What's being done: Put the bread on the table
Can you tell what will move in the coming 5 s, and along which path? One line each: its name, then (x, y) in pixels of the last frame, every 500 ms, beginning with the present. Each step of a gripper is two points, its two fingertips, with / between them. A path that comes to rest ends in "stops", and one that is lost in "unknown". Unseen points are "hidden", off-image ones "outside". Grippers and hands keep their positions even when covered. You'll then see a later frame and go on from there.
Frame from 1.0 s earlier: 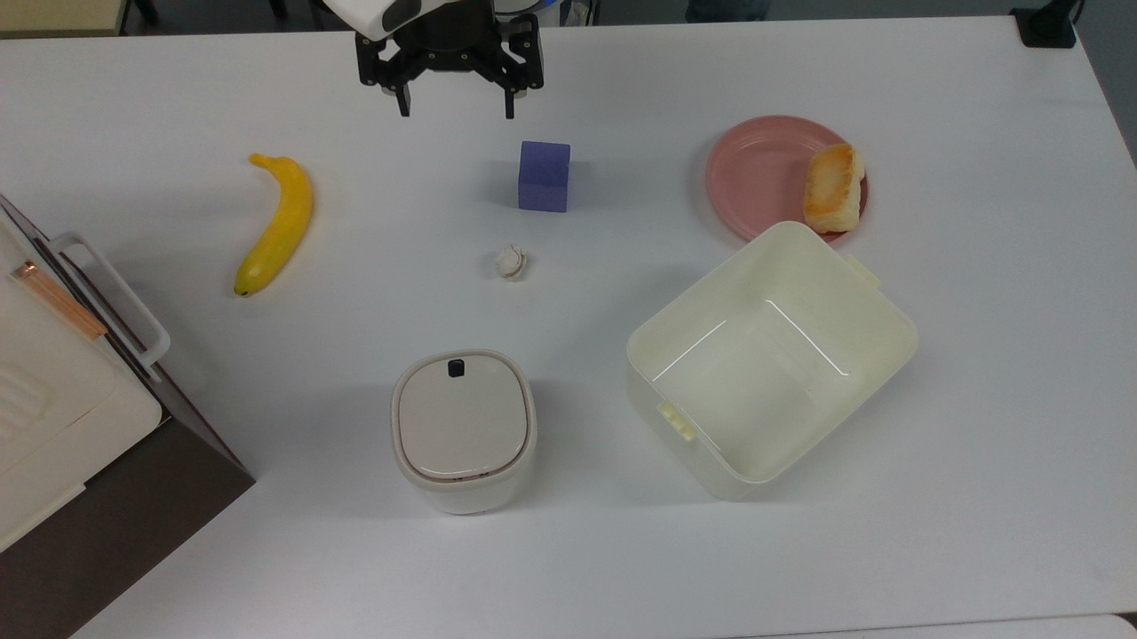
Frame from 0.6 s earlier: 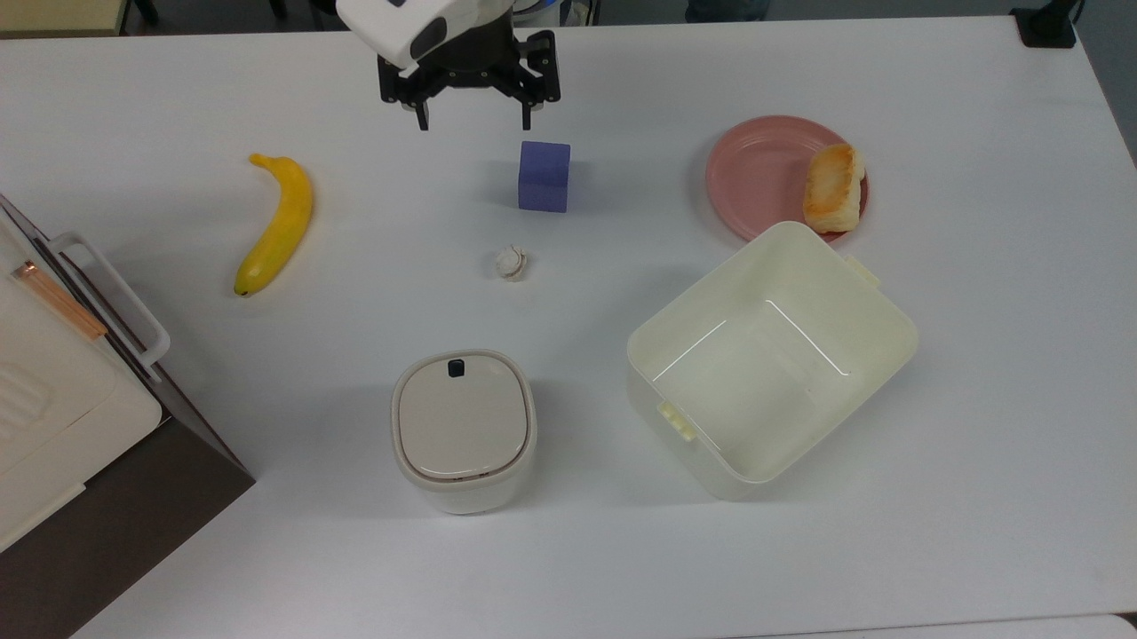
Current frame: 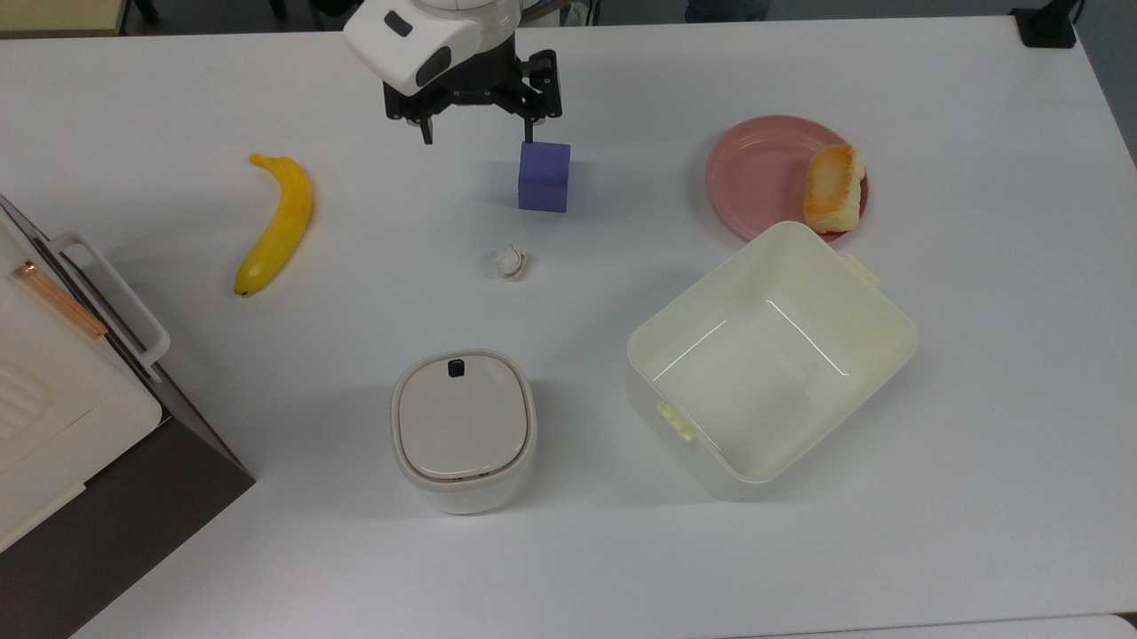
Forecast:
toasted bread roll: (833, 188) (833, 188) (833, 188) (833, 188) (833, 188) (833, 188) (833, 188) (833, 188) (832, 190) (810, 179) (735, 187)
gripper: (432, 137)/(524, 135) (433, 135)/(525, 134) (437, 136)/(530, 134) (437, 136)/(529, 134) (445, 131)/(537, 128) (579, 114)/(665, 110) (734, 153)/(814, 160) (789, 180)/(866, 186) (810, 184)/(873, 190) (824, 185)/(831, 185) (730, 163)/(737, 163)

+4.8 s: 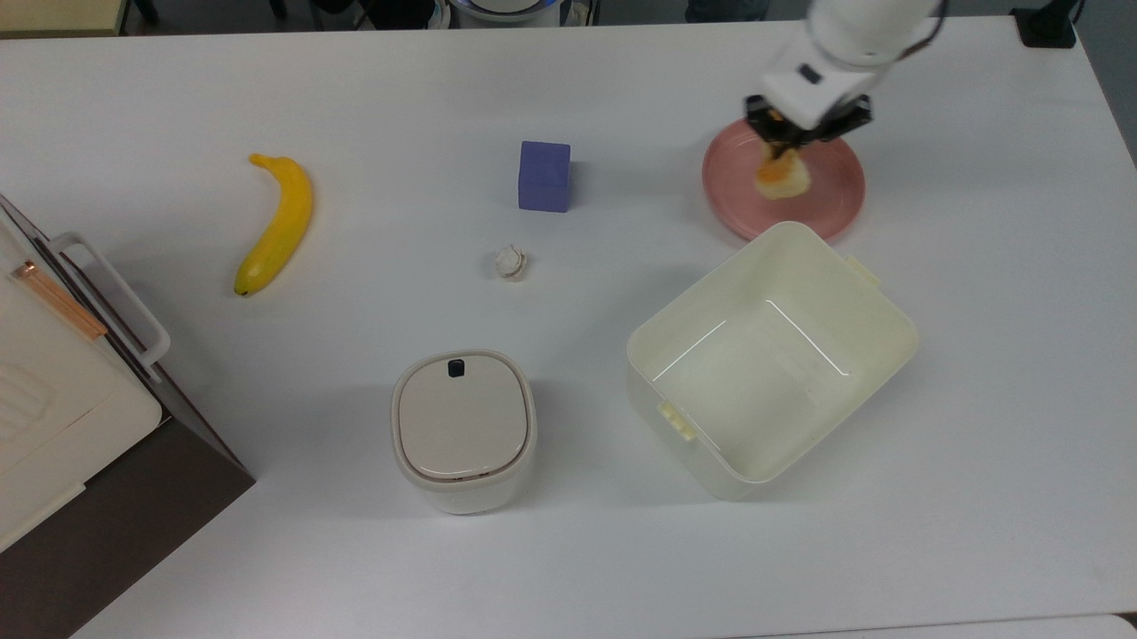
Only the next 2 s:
toasted bread roll: (782, 160) (645, 239) (512, 302) (456, 323) (452, 325)
small white crumpled ball: (512, 263) (512, 263) (486, 260) (465, 256) (464, 256)
gripper: (785, 154)/(792, 154) (616, 209)/(626, 210) (493, 216)/(569, 228) (490, 215)/(574, 225) (473, 211)/(560, 217)

